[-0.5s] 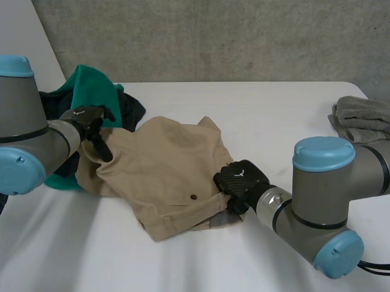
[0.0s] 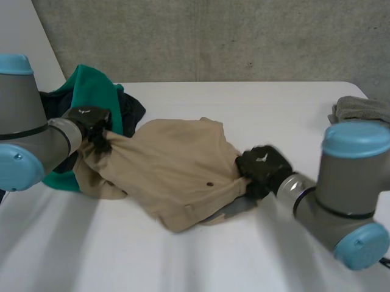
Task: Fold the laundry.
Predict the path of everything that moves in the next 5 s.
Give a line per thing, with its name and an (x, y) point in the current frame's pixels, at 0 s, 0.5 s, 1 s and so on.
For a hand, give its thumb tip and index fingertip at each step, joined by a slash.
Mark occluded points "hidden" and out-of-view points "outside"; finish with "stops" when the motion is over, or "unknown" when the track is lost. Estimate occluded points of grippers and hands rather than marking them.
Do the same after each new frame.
khaki shorts: (168, 170) (195, 163) (222, 155) (225, 154) (229, 137) (234, 99) (265, 135) (273, 146) (264, 148) (254, 150) (243, 152)
left robot hand: (107, 149)/(109, 129) (124, 149)/(126, 112) (141, 149)/(142, 95) (141, 186)/(146, 153) (158, 182)/(162, 162) outside (144, 58)/(138, 5) (204, 182)/(218, 138) (207, 196)/(223, 159) (191, 176)/(204, 143) (175, 155)/(186, 127)
right robot hand: (250, 191)/(241, 172) (273, 158)/(264, 123) (296, 124)/(288, 75) (266, 196)/(251, 160) (261, 177)/(254, 160) outside (303, 77)/(309, 20) (349, 138)/(337, 101) (343, 160)/(329, 134) (322, 167)/(311, 149) (300, 175)/(293, 164)

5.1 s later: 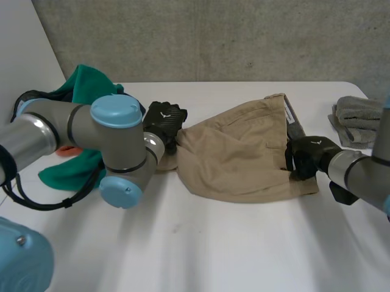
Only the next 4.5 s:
khaki shorts: (241, 152) (240, 152) (239, 151) (232, 159) (221, 169) (217, 165) (224, 164) (227, 93) (230, 78) (239, 133)
left robot hand: (172, 151)/(182, 123) (172, 156)/(182, 132) (172, 161)/(182, 141) (160, 177)/(171, 161) (144, 183)/(155, 168) (144, 163)/(151, 148) (144, 179)/(152, 168) outside outside (154, 170)/(164, 154)
right robot hand: (296, 176)/(289, 167) (296, 176)/(289, 167) (296, 176)/(289, 166) (313, 178)/(303, 170) (324, 200)/(303, 179) (298, 220)/(274, 185) (312, 185)/(297, 165) outside outside (317, 153)/(307, 136)

